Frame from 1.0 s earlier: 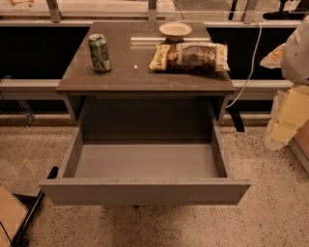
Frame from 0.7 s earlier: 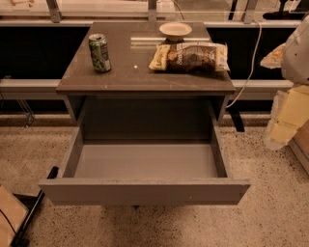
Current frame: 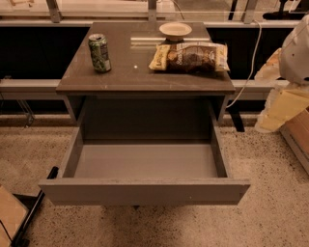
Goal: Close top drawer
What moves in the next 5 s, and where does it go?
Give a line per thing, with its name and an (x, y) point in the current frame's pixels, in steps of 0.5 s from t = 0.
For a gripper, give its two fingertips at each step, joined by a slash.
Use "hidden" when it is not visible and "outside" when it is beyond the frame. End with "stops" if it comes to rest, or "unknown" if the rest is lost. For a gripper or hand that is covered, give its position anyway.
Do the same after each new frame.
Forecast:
grey drawer: (145, 151) (145, 151) (145, 151) (145, 151) (145, 151) (145, 151) (145, 151) (145, 151) (145, 151) (145, 145) (145, 142)
robot gripper: (256, 78)/(259, 129) (246, 100)/(247, 121) (243, 116)/(244, 125) (237, 131)/(238, 140) (227, 154)/(230, 163) (214, 179)/(217, 188) (208, 192)/(211, 201) (206, 199)/(208, 208) (203, 202)/(206, 211) (202, 198)/(204, 207) (199, 193)/(202, 201)

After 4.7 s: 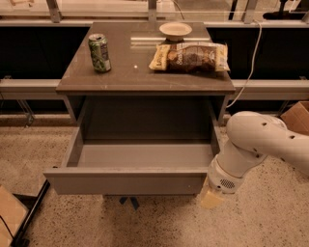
grey drawer: (145, 144) (145, 141) (145, 137) (145, 129) (145, 129) (146, 123) (146, 121) (146, 118) (146, 115) (146, 112) (146, 109)
robot gripper: (201, 196)/(204, 206) (198, 191)/(201, 199) (195, 186)/(197, 192) (191, 179)/(193, 185) (188, 172)/(190, 178) (181, 158)/(183, 163) (179, 153)/(182, 158) (178, 145)/(181, 150) (179, 141)/(182, 146) (179, 137)/(182, 142) (178, 134)/(180, 139)

